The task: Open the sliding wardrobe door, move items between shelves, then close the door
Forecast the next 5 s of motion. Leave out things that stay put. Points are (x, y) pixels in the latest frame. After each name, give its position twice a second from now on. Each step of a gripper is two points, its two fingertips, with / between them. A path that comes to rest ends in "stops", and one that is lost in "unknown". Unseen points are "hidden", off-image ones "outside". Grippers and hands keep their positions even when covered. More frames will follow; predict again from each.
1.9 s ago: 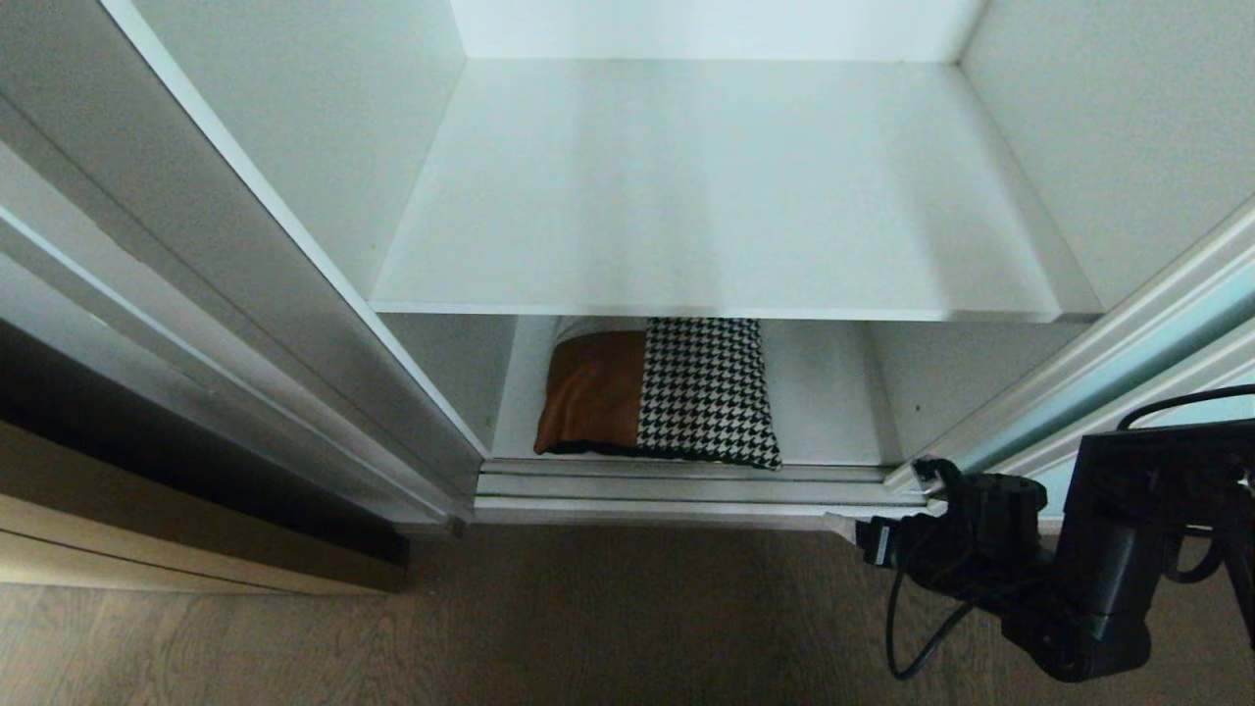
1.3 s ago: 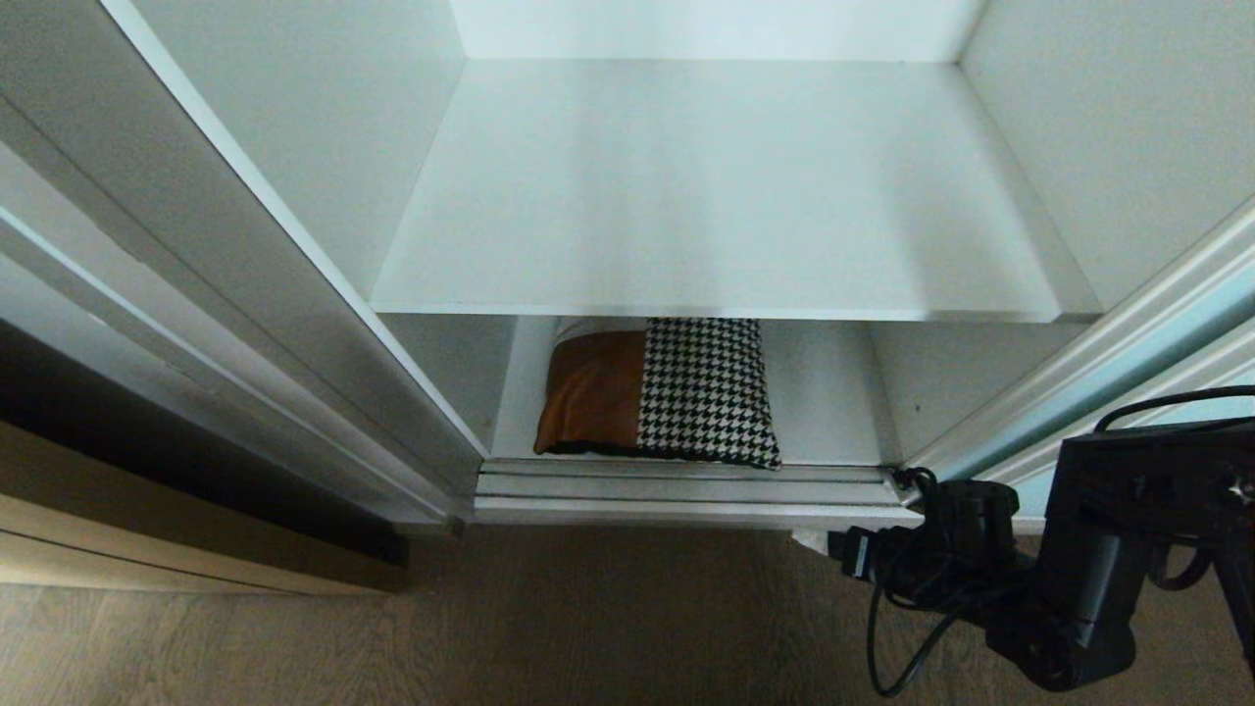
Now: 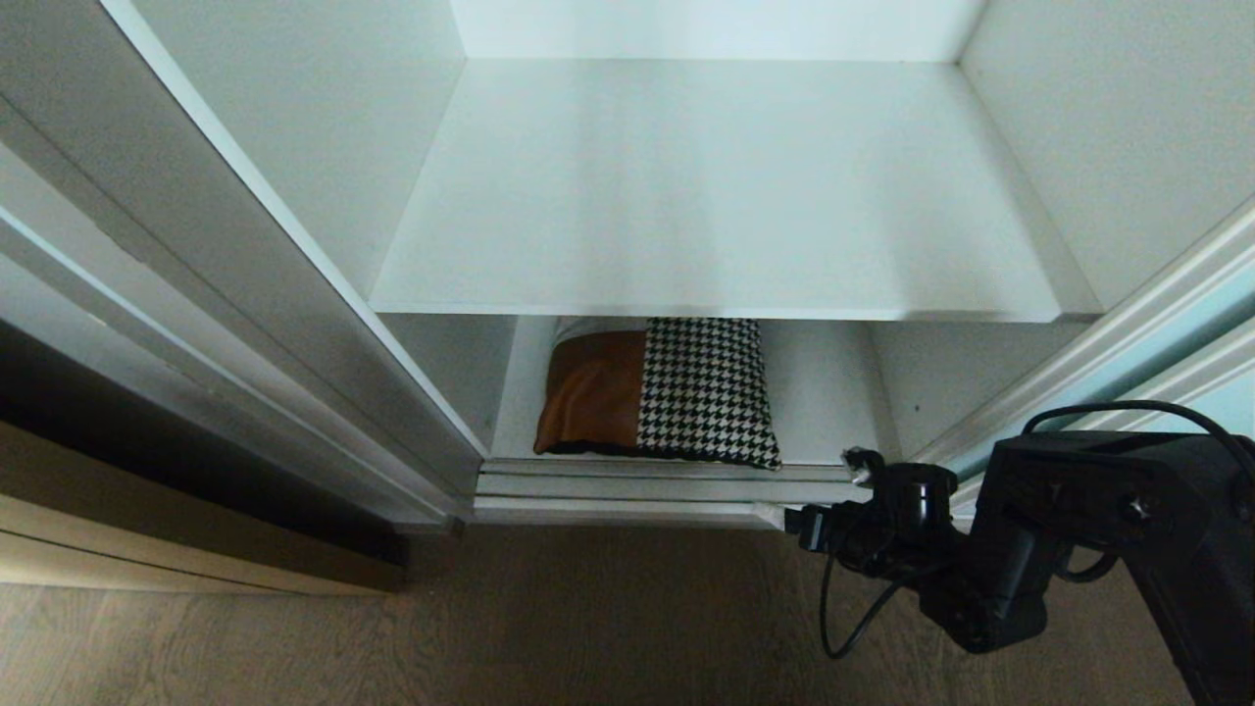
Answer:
robot's right gripper: (753, 508)/(799, 516) (746, 501)/(791, 509) (743, 478)/(788, 482) (753, 467)/(799, 471) (736, 460)/(783, 463) (729, 456)/(774, 456) (738, 471)/(785, 472) (738, 467)/(788, 468) (741, 451)/(791, 452) (738, 412)/(788, 414) (718, 422)/(768, 421)

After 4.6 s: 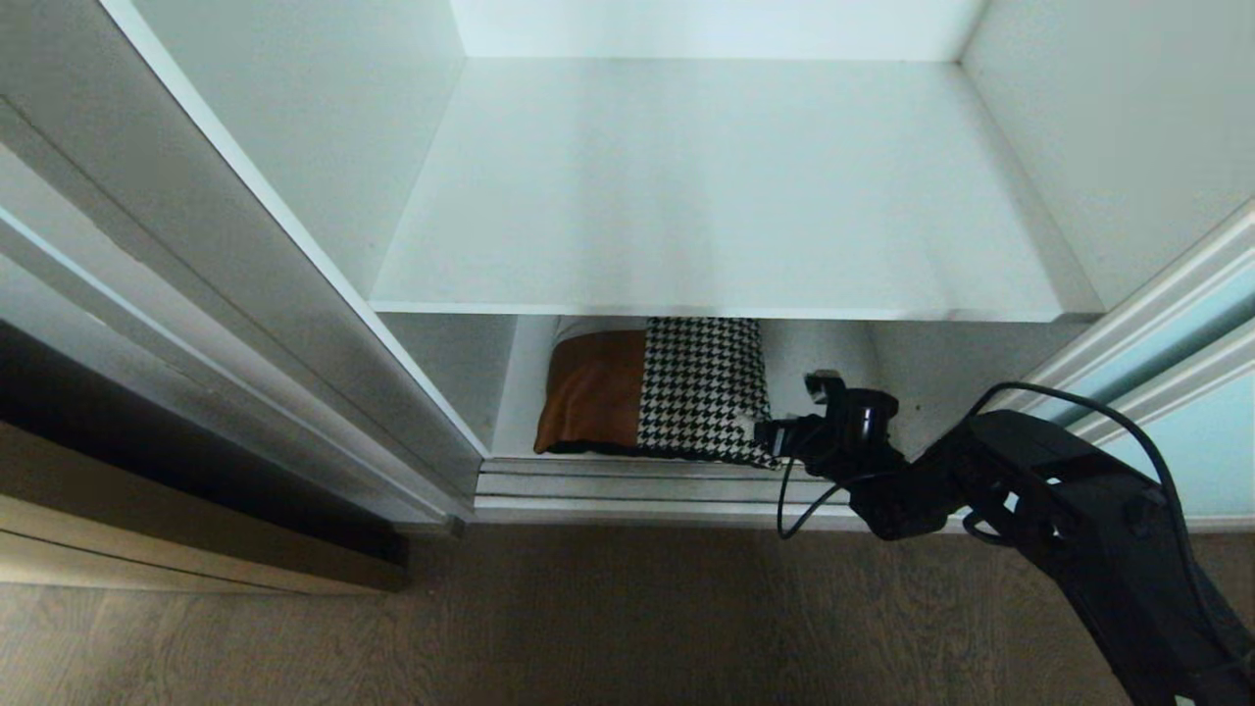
robot's right gripper: (734, 412)/(784, 413) (715, 426)/(764, 425) (713, 427)/(764, 422) (721, 431)/(772, 423) (740, 416)/(792, 410) (737, 428)/(788, 422) (722, 440)/(772, 432) (716, 441)/(765, 433) (735, 438)/(747, 436) (742, 438)/(743, 437) (769, 446)/(771, 446)

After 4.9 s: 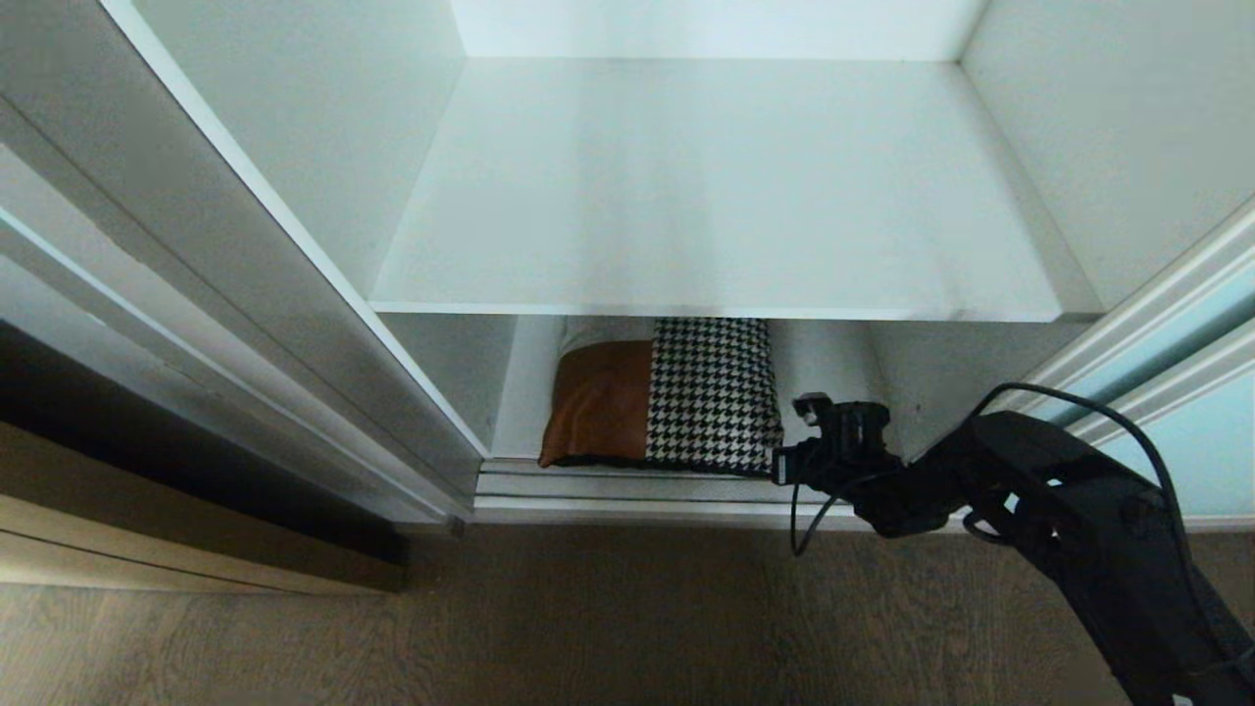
brown and houndstooth cushion: (663, 377) (687, 390) (702, 398) (714, 405) (722, 410) stops
robot's left gripper: outside outside outside outside outside outside (393, 640)/(395, 640) (475, 591)/(476, 591) (514, 583)/(515, 583) (538, 574)/(539, 573) (544, 565)/(585, 556)
robot's right gripper: (765, 446)/(767, 446) (796, 459)/(798, 459) (822, 469)/(824, 469) (839, 473)/(842, 473) (844, 476)/(846, 476) (846, 479)/(848, 479) (846, 475)/(849, 475) (847, 471)/(849, 471) (850, 472)/(852, 472) (852, 479)/(854, 479) (858, 482)/(861, 483)

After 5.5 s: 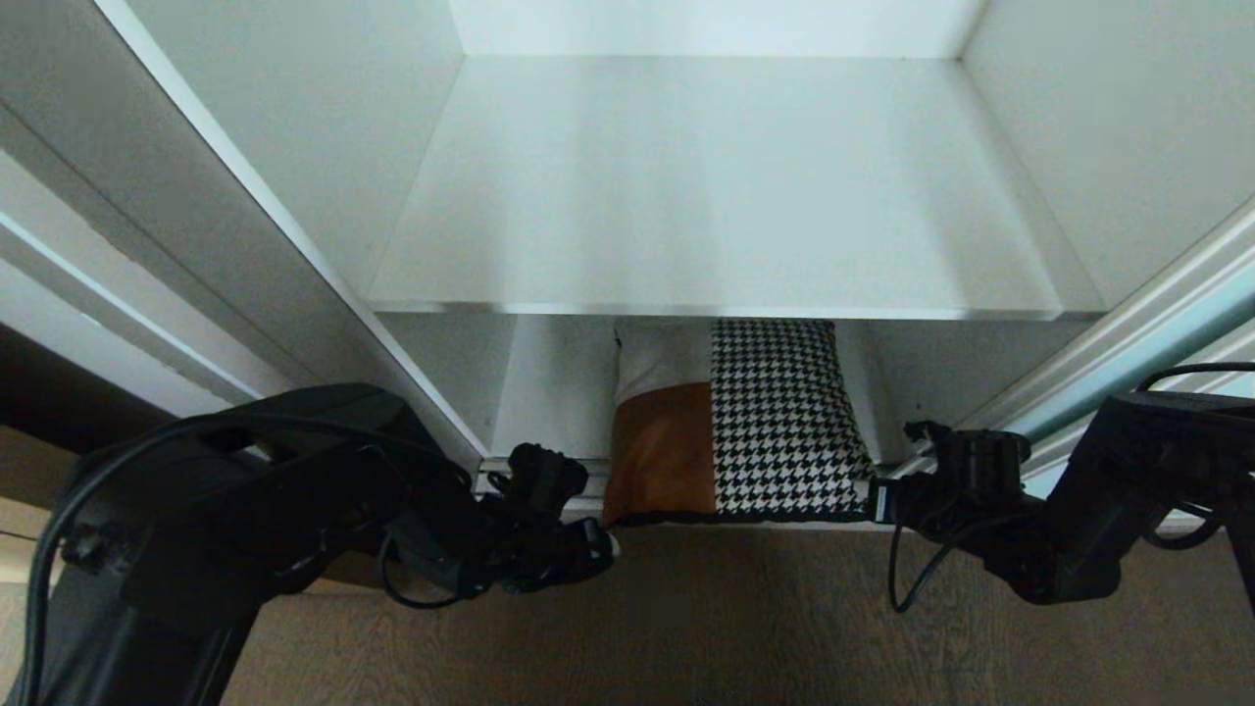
robot's left gripper: (557, 564)/(614, 544) (558, 525)/(621, 515) (573, 493)/(634, 483) (586, 476)/(645, 472) (595, 467)/(651, 468) (599, 475)/(654, 480) (606, 477)/(660, 483) (607, 478)/(660, 483) (620, 483)/(642, 485) (629, 477)/(630, 477) (615, 467)/(616, 467)

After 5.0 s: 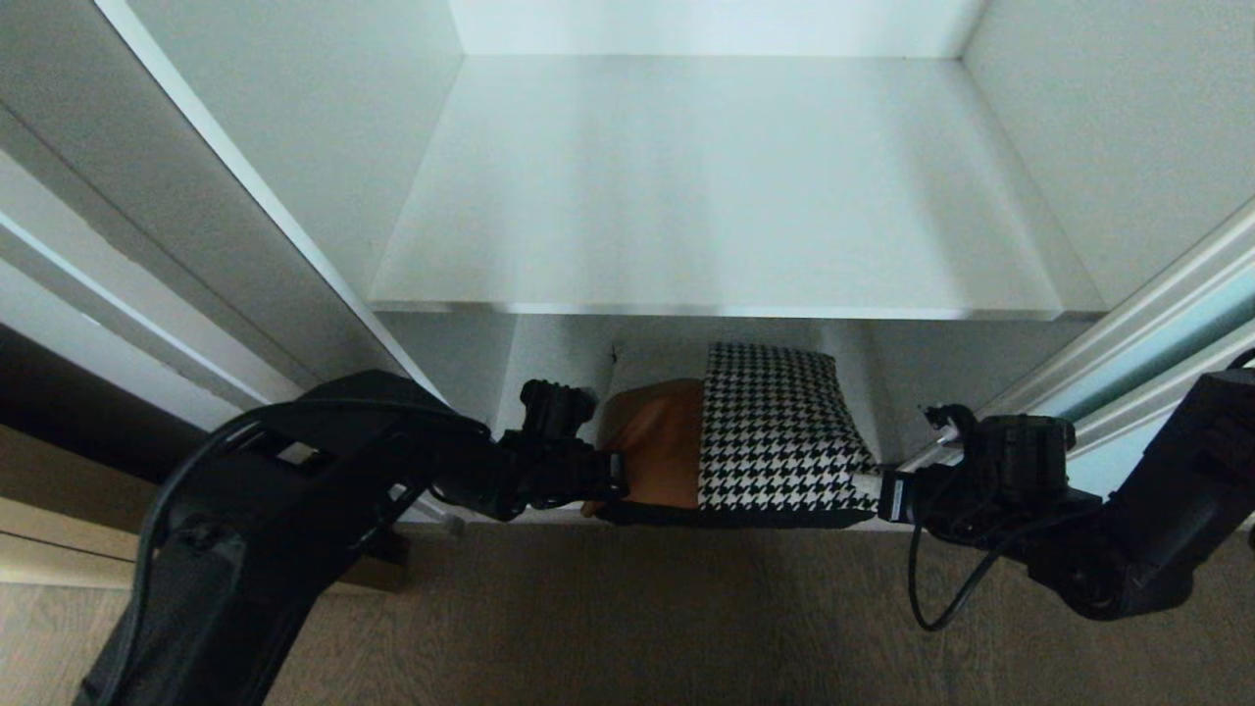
brown and houndstooth cushion: (726, 437) (736, 466) (753, 463) (781, 502) (808, 542) (848, 604) (858, 639) stops
robot's left gripper: (615, 467)/(616, 467) (621, 440)/(622, 440) (618, 425)/(620, 425) (571, 432)/(573, 432) (557, 456)/(559, 456) (604, 520)/(606, 520) (612, 569)/(614, 570) (603, 561)/(605, 562) (611, 571)/(613, 572) stops
robot's right gripper: (853, 476)/(855, 476) (864, 476)/(867, 476) (901, 471)/(903, 471) (964, 504)/(966, 505) (1061, 547)/(1062, 548) (1153, 658)/(1153, 657) outside outside stops

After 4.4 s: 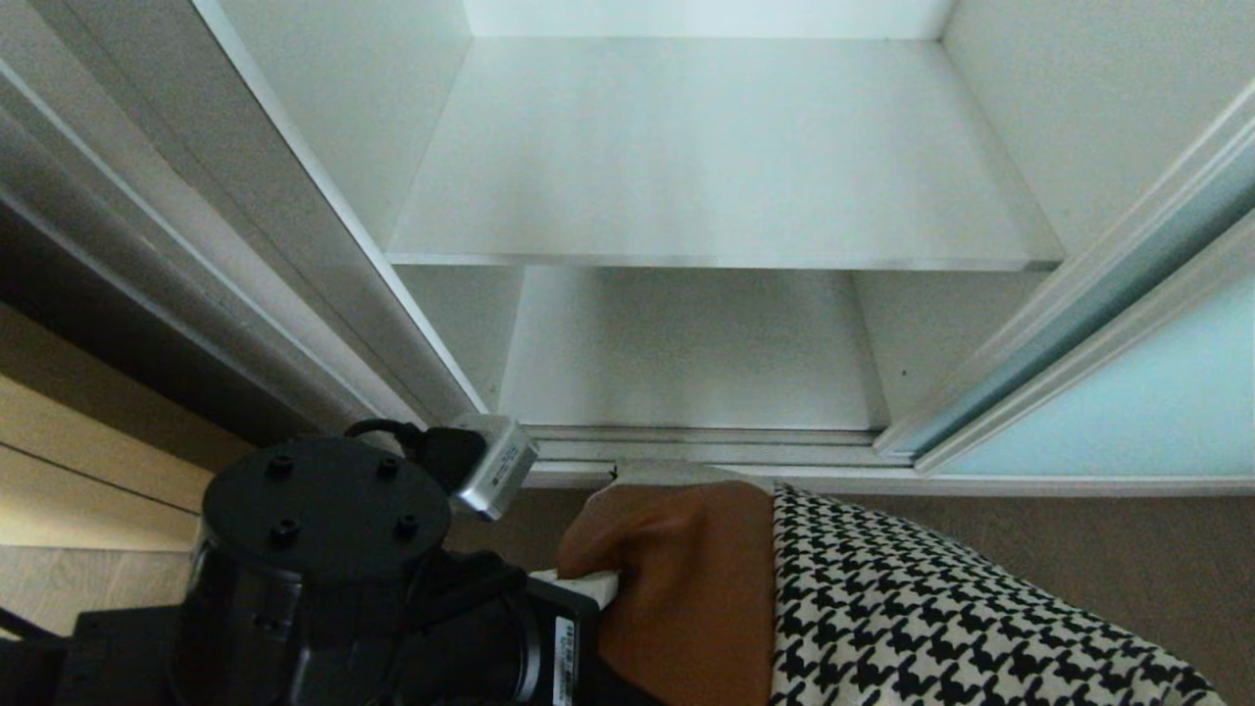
brown and houndstooth cushion: (855, 643) (855, 639) (855, 634) (859, 639) (856, 646) (854, 654) (853, 663) (853, 673) (853, 682) (851, 688) (850, 694)

